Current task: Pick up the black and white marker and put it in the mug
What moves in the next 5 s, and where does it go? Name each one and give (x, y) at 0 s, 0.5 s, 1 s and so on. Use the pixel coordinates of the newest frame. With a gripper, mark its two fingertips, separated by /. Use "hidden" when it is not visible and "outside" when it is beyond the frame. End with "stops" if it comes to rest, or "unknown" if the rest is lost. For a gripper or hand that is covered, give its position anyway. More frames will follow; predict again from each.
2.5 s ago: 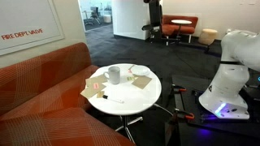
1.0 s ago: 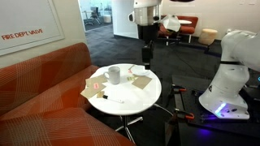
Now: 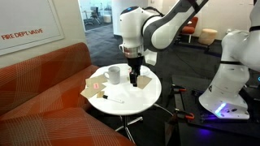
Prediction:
black and white marker: (113, 99) (113, 99) (113, 99) (113, 99) (113, 99) (113, 99) (113, 99) (113, 99) (113, 99) (112, 96) (111, 92)
gripper: (138, 75)/(135, 85) (134, 80)/(131, 90) (132, 84)/(129, 94) (128, 86)/(125, 97) (123, 88)/(118, 98) (120, 89)/(115, 99) (119, 90)/(114, 100) (119, 91)/(114, 101) (118, 96)/(115, 101) (116, 98)/(115, 101) (115, 94)/(114, 96)

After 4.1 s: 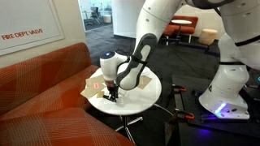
black and white marker: (113, 99) (112, 95) (111, 91) (110, 84) (110, 75) (110, 69) (109, 63) (108, 57) hidden hidden hidden
gripper: (117, 97)/(115, 101) (116, 98)/(115, 100) (115, 92)/(113, 94) (113, 84)/(111, 86) (114, 76)/(112, 78) (114, 66)/(112, 68) (113, 61)/(111, 63) (113, 57)/(110, 58) (114, 56)/(111, 57) (115, 55)/(112, 56) (117, 55)/(114, 55)

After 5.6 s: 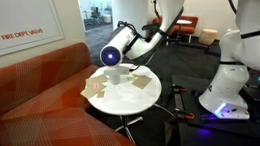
gripper: (117, 56)/(115, 57) (118, 57)/(115, 58) (120, 54)/(117, 54) (120, 57)/(118, 57) (116, 56)/(114, 56) (117, 60)/(115, 60) (118, 63)/(115, 63) (118, 66)/(115, 66) (120, 68)/(113, 68) (122, 69)/(111, 69) (122, 69)/(111, 69)

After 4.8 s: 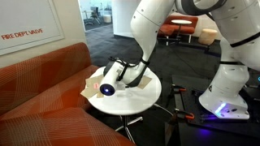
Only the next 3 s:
gripper: (122, 68)/(111, 68) (121, 69)/(110, 69) (120, 69)/(108, 69) (118, 65)/(106, 65) (121, 59)/(108, 58) (121, 50)/(107, 49) (121, 47)/(107, 46)

